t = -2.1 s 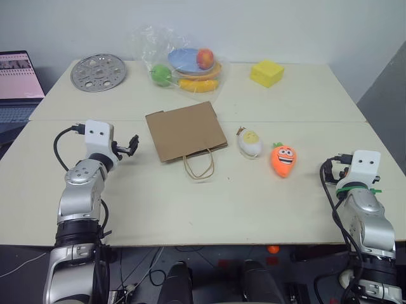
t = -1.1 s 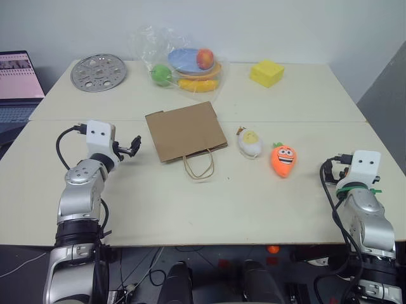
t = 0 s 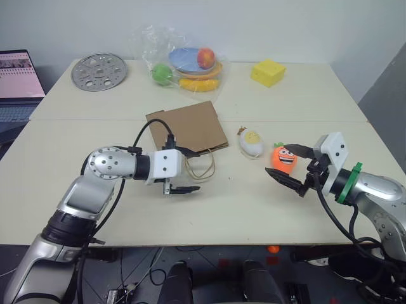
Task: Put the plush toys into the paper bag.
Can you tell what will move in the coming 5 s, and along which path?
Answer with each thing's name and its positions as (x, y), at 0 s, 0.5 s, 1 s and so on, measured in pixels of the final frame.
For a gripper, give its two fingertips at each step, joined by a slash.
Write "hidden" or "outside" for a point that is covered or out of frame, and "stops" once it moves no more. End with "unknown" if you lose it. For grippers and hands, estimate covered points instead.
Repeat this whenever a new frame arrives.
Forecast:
brown paper bag: (187, 132) (187, 132) (188, 133) (192, 138) (189, 136) (181, 128) (175, 123) (176, 127) (179, 122) stops
left gripper: (200, 155)/(200, 188) (210, 167)/(207, 189) (209, 165)/(209, 167) (202, 128)/(206, 132) (195, 114)/(199, 118) (173, 64)/(177, 67) (158, 30)/(161, 33) (167, 61)/(171, 65) (173, 73)/(176, 76) stops
right gripper: (265, 168)/(284, 146) (261, 170)/(282, 149) (259, 168)/(280, 148) (241, 168)/(257, 150) (200, 152)/(203, 150) (196, 156)/(199, 154) (193, 156)/(196, 154) (197, 144)/(200, 143) (239, 128)/(258, 117) (270, 163)/(296, 155) (285, 166)/(296, 161)

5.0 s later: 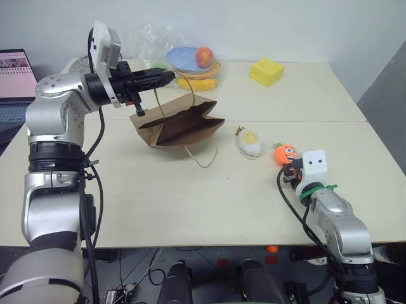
orange carrot plush toy: (287, 159) (255, 147) (216, 132) (195, 132) (187, 135) (178, 138) stops
white and yellow egg plush toy: (250, 143) hidden hidden hidden hidden hidden (245, 142) (248, 141) (246, 141) (235, 142) (206, 135)
left gripper: (171, 72)/(175, 75) (174, 73)/(178, 76) (177, 74)/(181, 78) (180, 74)/(185, 78) (182, 74)/(187, 77) (184, 74)/(188, 77) (183, 76)/(187, 79) stops
right gripper: (285, 166)/(296, 161) (257, 154)/(265, 148) (220, 139)/(227, 131) (200, 135)/(208, 126) (192, 133)/(203, 121) (184, 130)/(198, 115) (221, 140)/(241, 126) (246, 148)/(260, 139) (248, 150)/(255, 144) (239, 152)/(244, 145) (209, 143)/(214, 136)

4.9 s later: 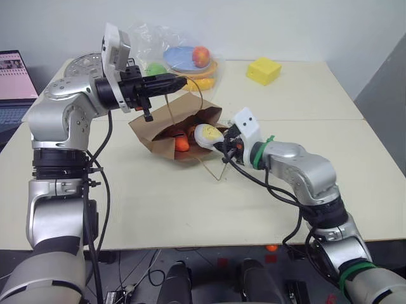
brown paper bag: (179, 127) (178, 125) (177, 129) (177, 125) (178, 128) (178, 129) (188, 129) (204, 129) (212, 129) (216, 129) (217, 130)
white and yellow egg plush toy: (209, 137) (190, 125) (192, 128) (193, 125) (193, 129) (194, 130) hidden hidden hidden hidden hidden
left gripper: (183, 77)/(188, 80) (183, 79)/(188, 83) (185, 81)/(190, 84) (185, 82)/(190, 85) (186, 82)/(190, 85) (185, 83)/(189, 86) (187, 86)/(192, 91) (190, 92)/(196, 99) (168, 102)/(181, 122) (180, 119)/(196, 141) (185, 123)/(199, 133)
right gripper: (213, 146)/(218, 139) (193, 131)/(199, 125) (190, 135)/(201, 125) (202, 134)/(219, 119) (211, 160)/(229, 145) (217, 161)/(224, 156) (224, 146)/(227, 144) (231, 124)/(236, 121) (231, 117)/(253, 105) (233, 133)/(252, 104) (235, 138)/(254, 108)

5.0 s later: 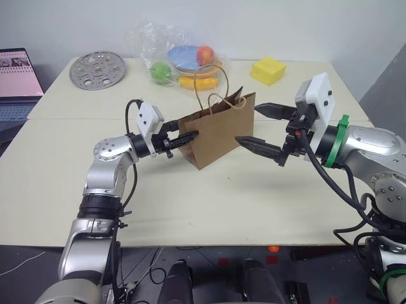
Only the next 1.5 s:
brown paper bag: (217, 130) (223, 131) (233, 154) (236, 156)
left gripper: (185, 123)/(199, 133) (197, 127)/(200, 130) (203, 134)/(206, 137) (185, 127)/(186, 149)
right gripper: (235, 138)/(254, 108) (264, 122)/(290, 94) (301, 128)/(319, 96) (291, 146)/(307, 115)

